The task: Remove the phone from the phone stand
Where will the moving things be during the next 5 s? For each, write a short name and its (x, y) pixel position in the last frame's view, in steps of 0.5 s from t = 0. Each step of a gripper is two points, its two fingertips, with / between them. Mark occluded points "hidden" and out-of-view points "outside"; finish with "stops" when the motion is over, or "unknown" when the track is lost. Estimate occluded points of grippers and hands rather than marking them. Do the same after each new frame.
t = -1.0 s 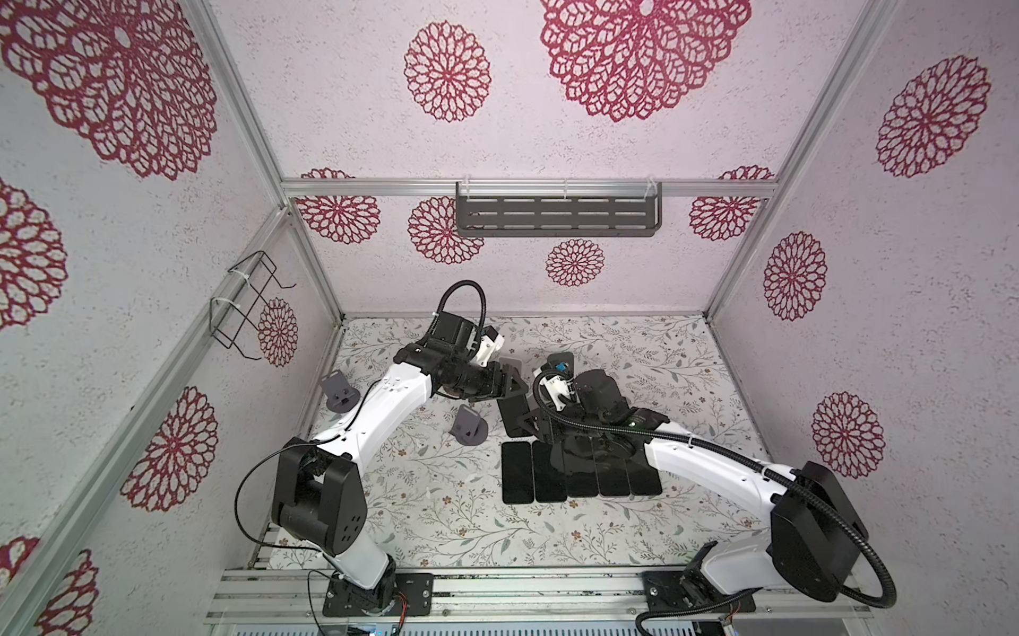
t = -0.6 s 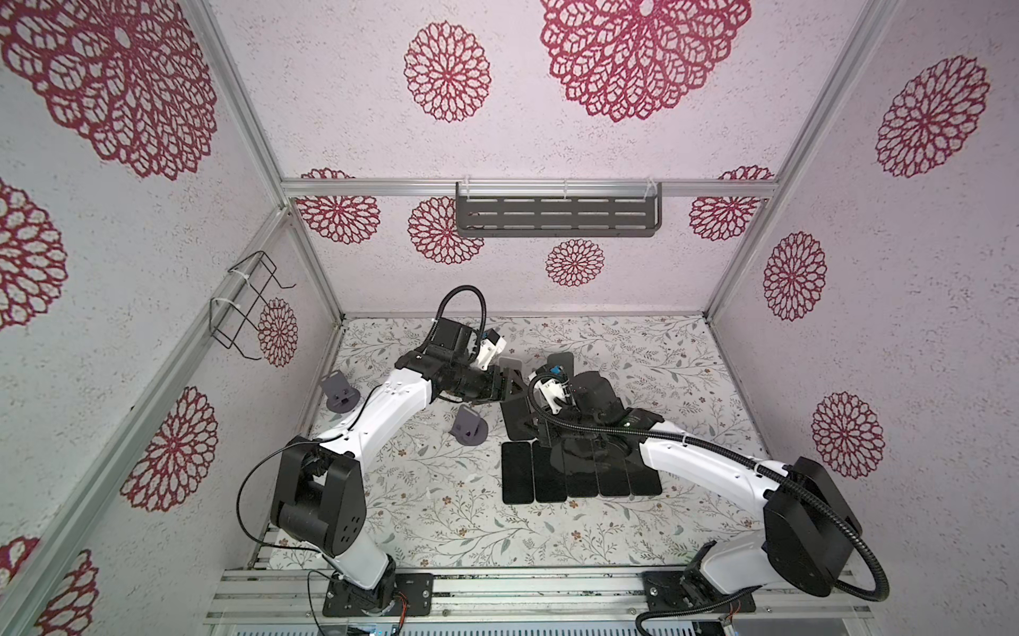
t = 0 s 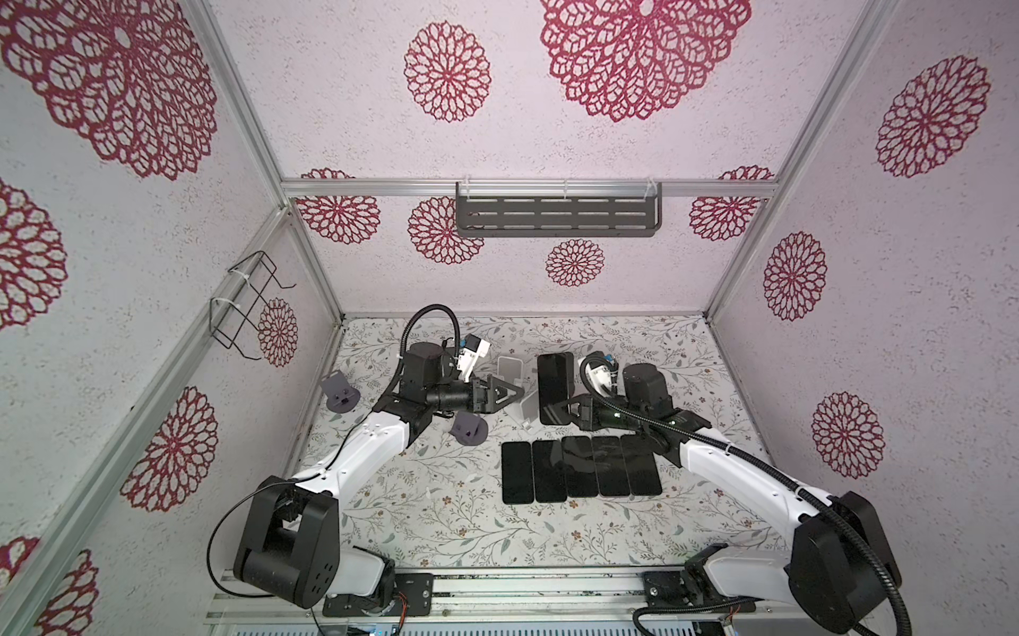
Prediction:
black phone: (551, 390) (545, 393) (541, 393) (541, 393) (539, 394) (528, 410) (495, 454) (476, 477) (484, 471) (489, 469) (491, 468)
robot's left gripper: (507, 392)/(522, 393) (526, 390)/(533, 392) (536, 386)/(536, 386) (536, 385)/(536, 385) (533, 388)/(534, 388) (527, 403)/(530, 403) (489, 448)/(492, 448) (471, 467)/(475, 466) (482, 462)/(486, 461) (487, 458)/(491, 457) (491, 458)/(494, 457)
robot's right gripper: (554, 408)/(556, 408) (549, 411)/(550, 410) (545, 411)/(545, 411) (545, 408)/(548, 406) (577, 398)/(584, 397) (645, 423)/(658, 427) (669, 457)/(670, 458) stops

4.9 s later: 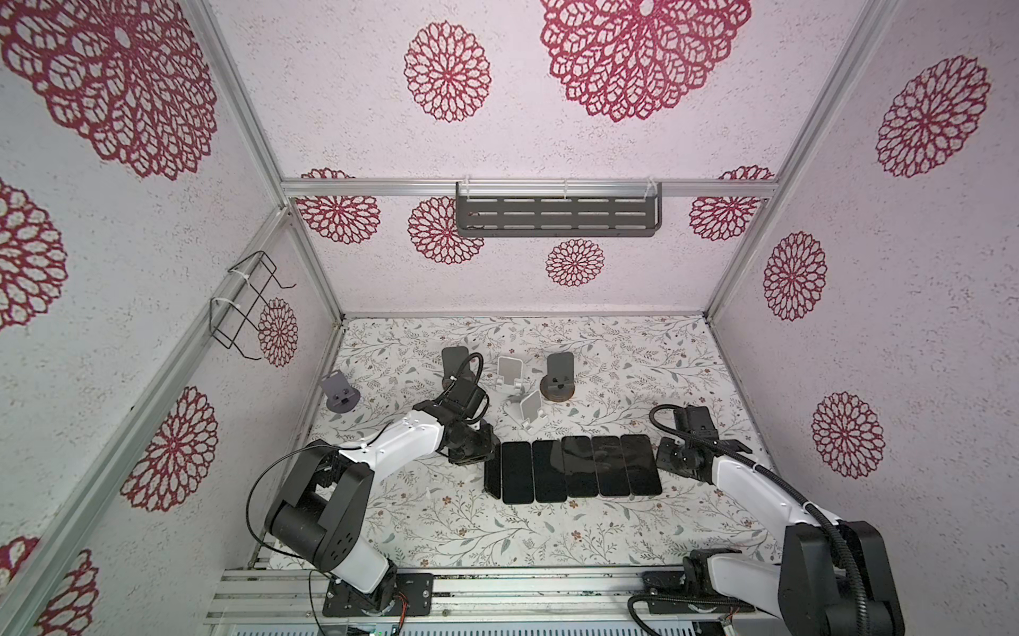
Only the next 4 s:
robot's left gripper: (490, 458)/(494, 457) (479, 465)/(497, 461) (467, 472)/(496, 467) (459, 458)/(492, 455) (376, 411)/(420, 402) (340, 408)/(381, 393) (341, 403)/(381, 388) (347, 400)/(386, 389) (350, 394)/(389, 384)
robot's right gripper: (671, 460)/(672, 461) (671, 460)/(672, 460) (671, 455)/(673, 455) (669, 446)/(676, 448) (664, 421)/(707, 433) (667, 426)/(709, 438) (668, 408)/(711, 419) (662, 405)/(703, 413) (663, 402)/(704, 411)

